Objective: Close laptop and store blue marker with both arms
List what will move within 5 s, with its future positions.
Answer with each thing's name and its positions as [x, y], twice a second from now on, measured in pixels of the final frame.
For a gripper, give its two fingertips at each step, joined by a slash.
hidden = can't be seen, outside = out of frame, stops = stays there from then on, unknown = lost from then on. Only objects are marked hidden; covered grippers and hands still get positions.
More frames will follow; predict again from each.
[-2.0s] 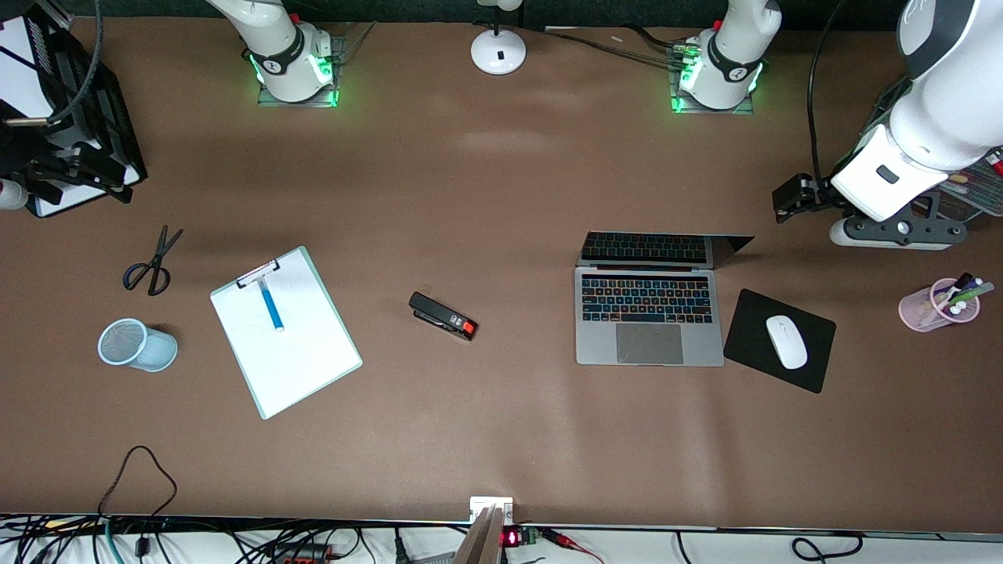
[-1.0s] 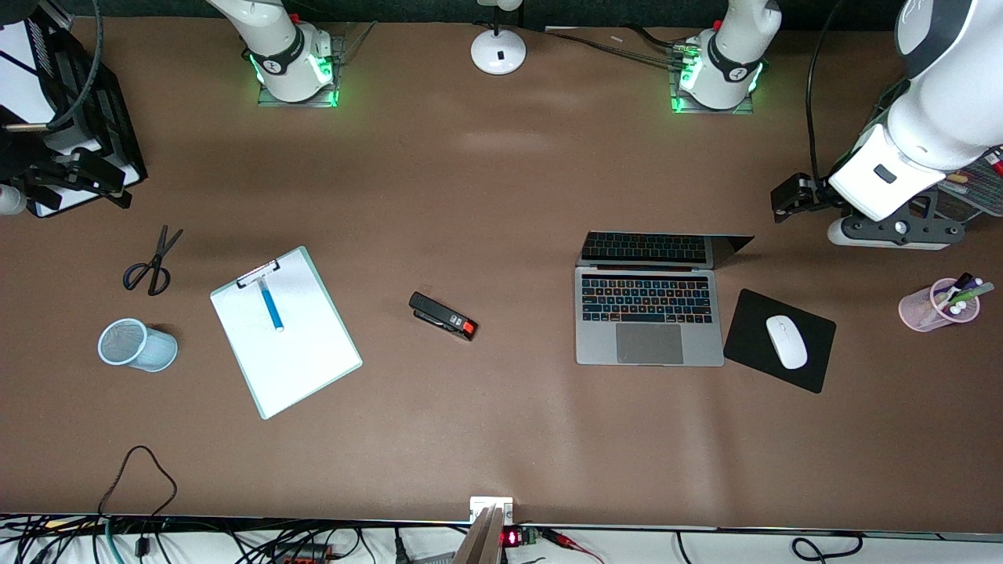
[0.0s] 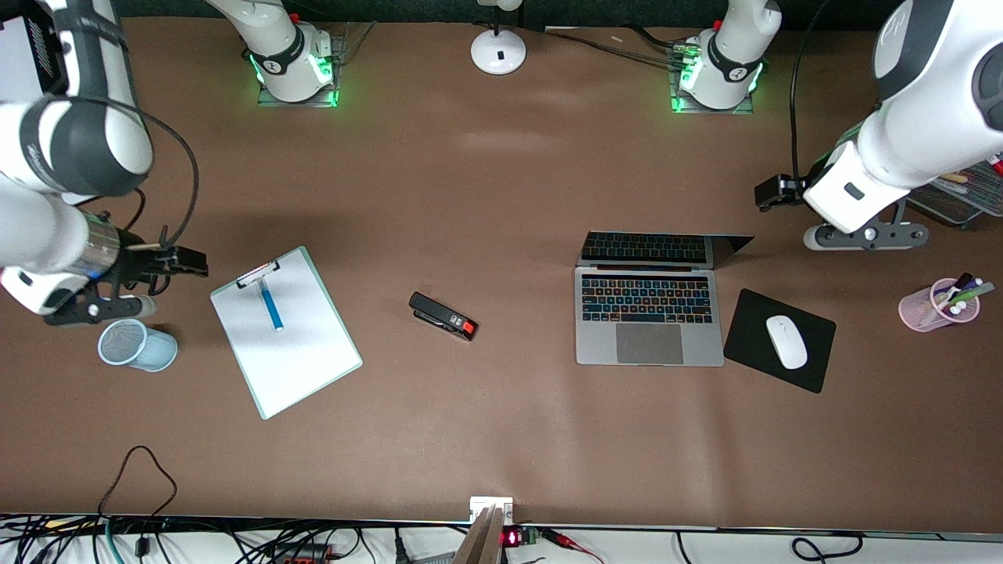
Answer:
blue marker: [271, 304] [271, 304] [271, 304] [271, 304] [271, 304] [271, 304] [259, 311] [245, 319] [171, 324] [132, 323] [102, 325]
robot's left gripper: [762, 206]/[821, 204] [732, 208]/[771, 209] [697, 193]/[697, 193] [670, 188]/[670, 188] [661, 209]/[661, 209] [658, 236]/[659, 236] [660, 256]/[660, 256] [662, 279]/[663, 280] [660, 303]/[661, 303] [659, 315]/[659, 315] [662, 330]/[662, 330]
robot's right gripper: [152, 279]/[204, 272] [201, 308]/[247, 294] [240, 321]/[265, 308] [258, 328]/[278, 315] [262, 326]/[277, 317] [267, 333]/[281, 324] [270, 333]/[282, 325] [263, 340]/[270, 336] [212, 338]/[220, 332] [148, 329]/[154, 321] [112, 335]/[118, 326]

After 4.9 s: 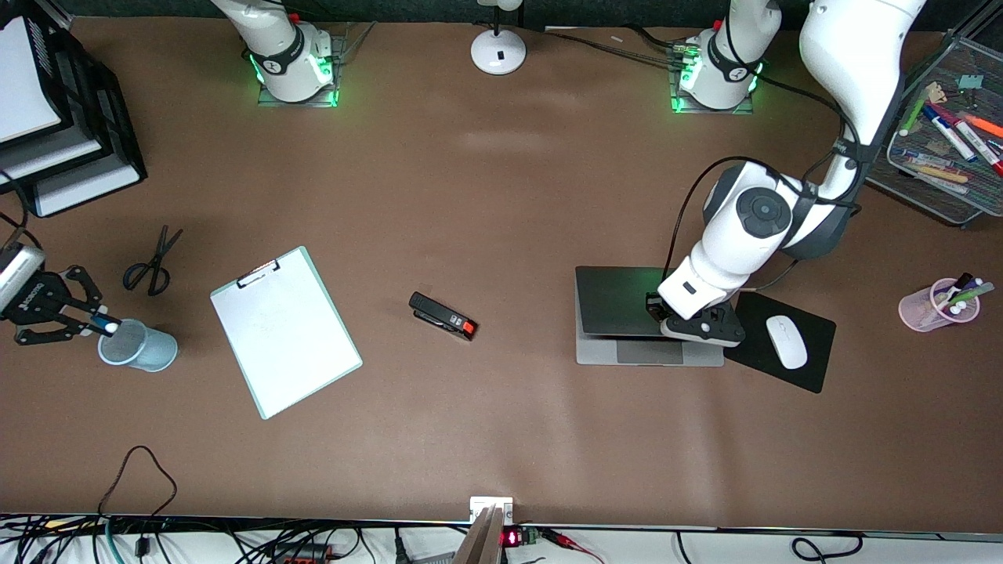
blue marker: [100, 324] [109, 332] [114, 333] [118, 334] [135, 348] stops
robot's left gripper: [663, 328]/[663, 329] [655, 337]/[655, 337] [647, 349]/[648, 349] [642, 351]/[642, 351] [652, 360]/[653, 360] [670, 341]/[698, 345] [695, 300]/[750, 305] [733, 287]/[793, 294] [765, 260]/[829, 269] [807, 250]/[870, 256] [789, 223]/[850, 230]
robot's right gripper: [115, 333]/[121, 324] [121, 342]/[126, 333] [123, 344]/[129, 335] [127, 340]/[133, 332] [101, 351]/[126, 315] [88, 354]/[116, 310] [98, 334]/[133, 294] [110, 298]/[153, 266] [118, 269]/[171, 249] [126, 266]/[182, 250] [129, 258]/[188, 246]

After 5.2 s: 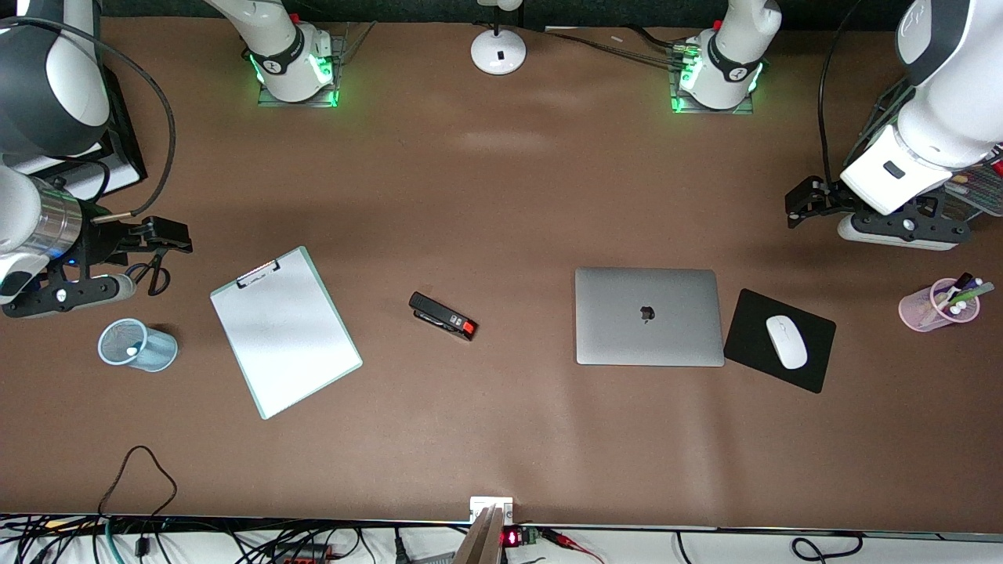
robot's right gripper: [128, 259]/[187, 246] [112, 257]/[172, 246] [74, 238]/[138, 234] [69, 232]/[134, 228] [68, 233]/[133, 230] [72, 236]/[137, 232] [70, 241]/[136, 237] [66, 244]/[132, 241] [62, 238]/[126, 236] [65, 216]/[129, 214] [66, 191]/[129, 189]

